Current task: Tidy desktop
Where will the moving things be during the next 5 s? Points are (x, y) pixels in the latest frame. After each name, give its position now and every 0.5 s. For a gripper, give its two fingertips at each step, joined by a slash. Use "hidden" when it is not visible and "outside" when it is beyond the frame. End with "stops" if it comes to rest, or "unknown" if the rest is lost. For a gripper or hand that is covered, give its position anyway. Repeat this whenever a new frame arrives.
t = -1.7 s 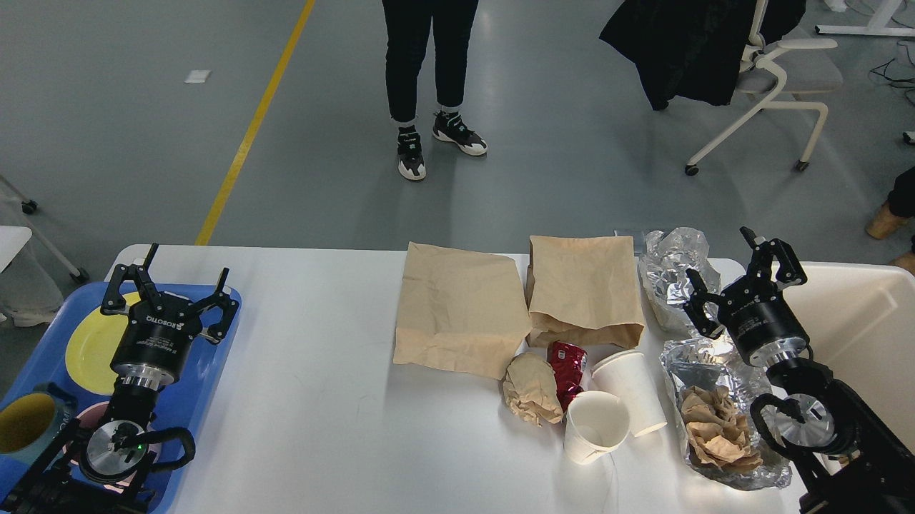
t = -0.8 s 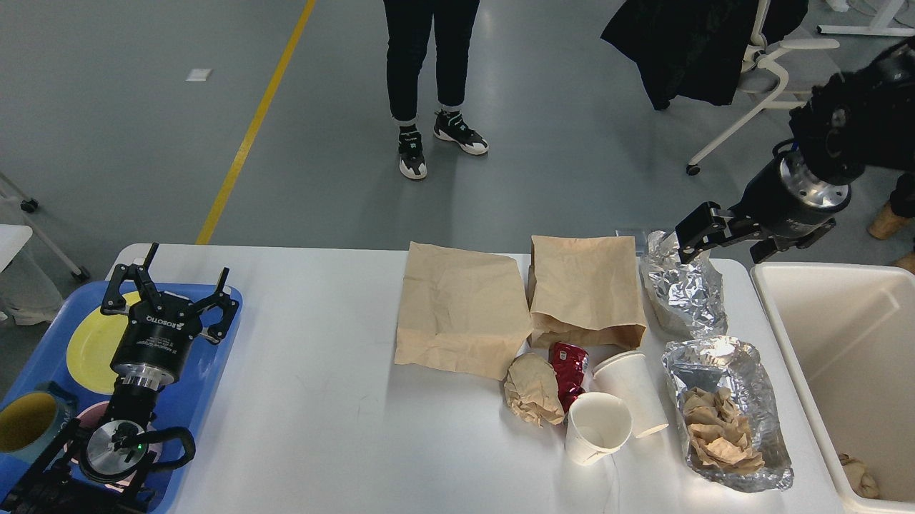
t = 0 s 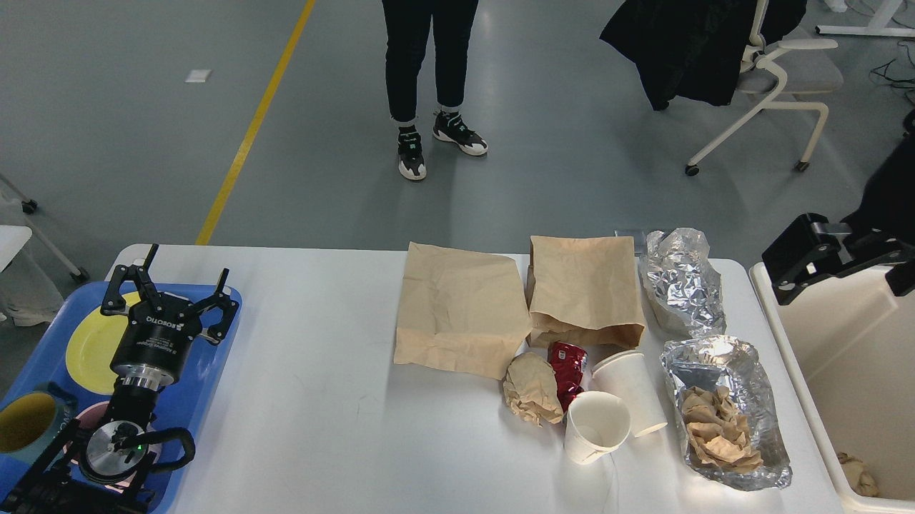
brown paper bag with folded edge: (585, 291) (585, 291) (585, 291) (585, 291) (585, 291) (579, 291) (574, 292) (576, 293) (575, 286) (609, 232) (711, 233)
robot's right gripper: (790, 299)/(896, 286) (702, 271)/(793, 267) (621, 230)/(686, 230) (613, 283)/(667, 280) (605, 291)/(657, 293) (573, 293)/(624, 297) (583, 311)/(589, 311) (599, 317)/(599, 317) (591, 310)/(591, 310) (636, 246)/(636, 246) (781, 237)/(781, 237)

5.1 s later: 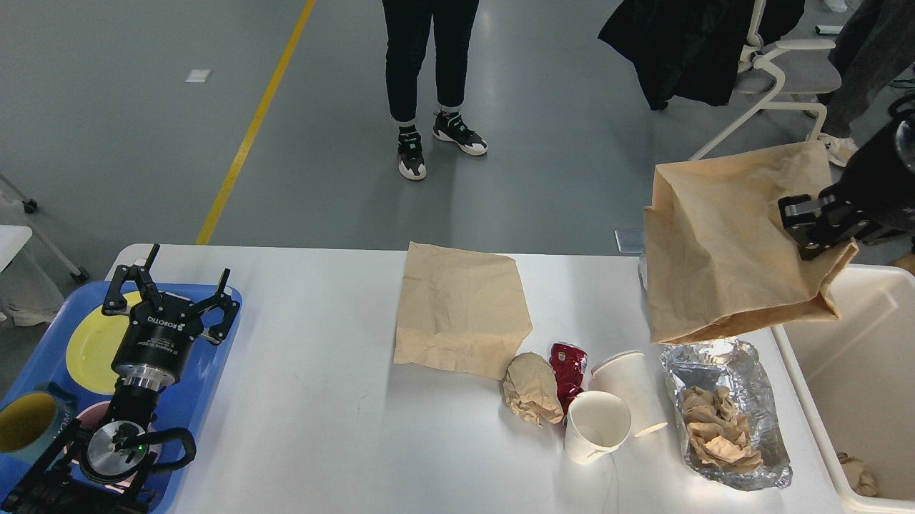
brown paper bag with folded edge: (743, 243) (902, 257) (899, 370) (878, 417) (870, 419) (850, 415) (826, 388) stops
robot's right gripper: (791, 247)/(791, 247) outside outside (895, 457)/(895, 457) (852, 448)/(914, 473) (858, 425)/outside outside (832, 268)/(914, 253) (789, 302)/(886, 284) (753, 269)/(852, 248) (717, 245)/(812, 221)

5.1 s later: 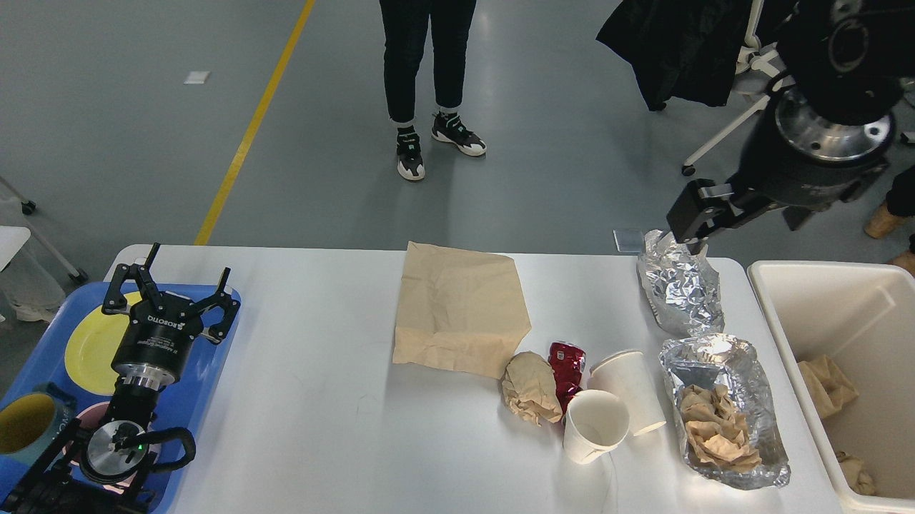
flat brown paper bag: (459, 311) (459, 311) (459, 311) (459, 311) (467, 309) (486, 306) (492, 304) (571, 215) (769, 192) (855, 247) (895, 319)
robot's right gripper: (686, 248)/(774, 225) (474, 276)/(531, 248) (436, 319)/(467, 271) (445, 341)/(476, 295) (470, 352)/(484, 334) (486, 361)/(486, 361) (484, 351)/(484, 351) (544, 267)/(544, 267) (731, 235)/(731, 235) (864, 272)/(864, 272) outside

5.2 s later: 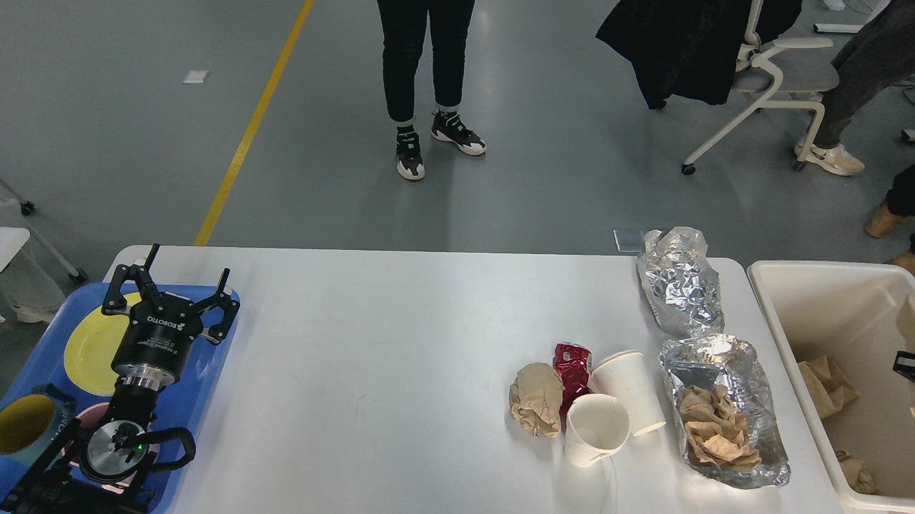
flat brown paper bag: (912, 350) (884, 389) (869, 407) (864, 432) (864, 445) (863, 445) (863, 445) (863, 445) (863, 445) hidden hidden
robot's right gripper: outside (868, 415)/(868, 415) (830, 405)/(899, 422) (830, 401)/(900, 419) (871, 339)/outside (798, 275)/(898, 248) (730, 285)/(822, 260) (706, 250)/(787, 238) (662, 250)/(722, 238) (624, 293)/(674, 281) (632, 310)/(667, 302)

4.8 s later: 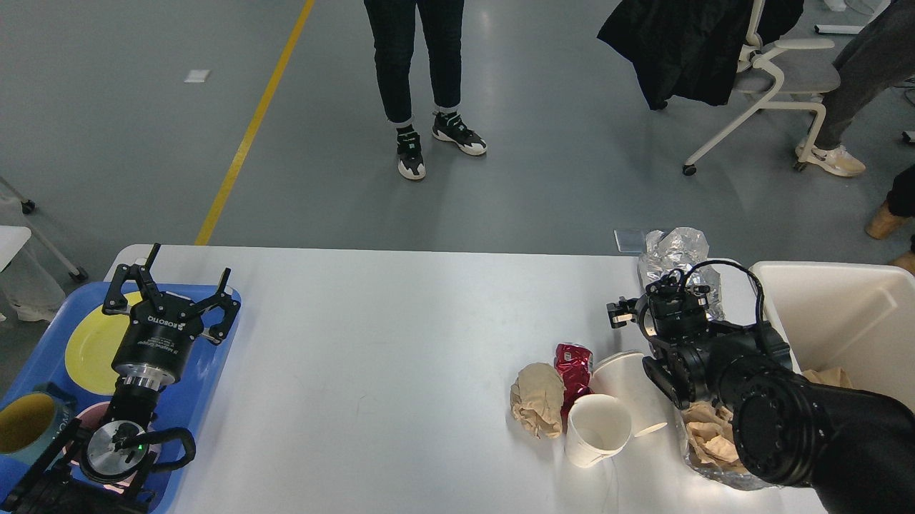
crumpled aluminum foil: (681, 283) (679, 282) (676, 281) (668, 283) (675, 285) (685, 261) (744, 218) (854, 249) (878, 309) (905, 335) (891, 397)
robot's right gripper: (627, 301)/(666, 292) (634, 313)/(668, 305) (638, 312)/(663, 306) (645, 318)/(662, 315) (657, 317)/(657, 317) (656, 289)/(656, 289) (720, 230)/(720, 230) (858, 300)/(858, 300) (877, 329)/(877, 329) outside (863, 403)/(863, 403)

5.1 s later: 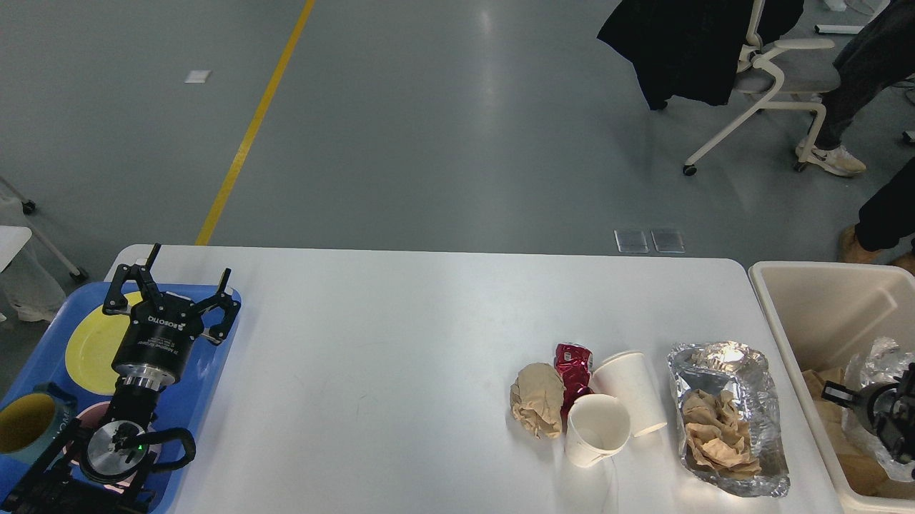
crumpled aluminum foil: (889, 404) (873, 406) (871, 420) (864, 419) (850, 404) stops
robot's right gripper: (857, 404)/(857, 404) (828, 420)/(828, 420) (839, 431)/(849, 435) (839, 397)/(894, 418) (834, 397)/(899, 422) (871, 338)/outside (853, 321)/outside (797, 297)/(892, 281) (811, 362)/(900, 346) (748, 413)/(816, 410) (746, 422)/(811, 421)

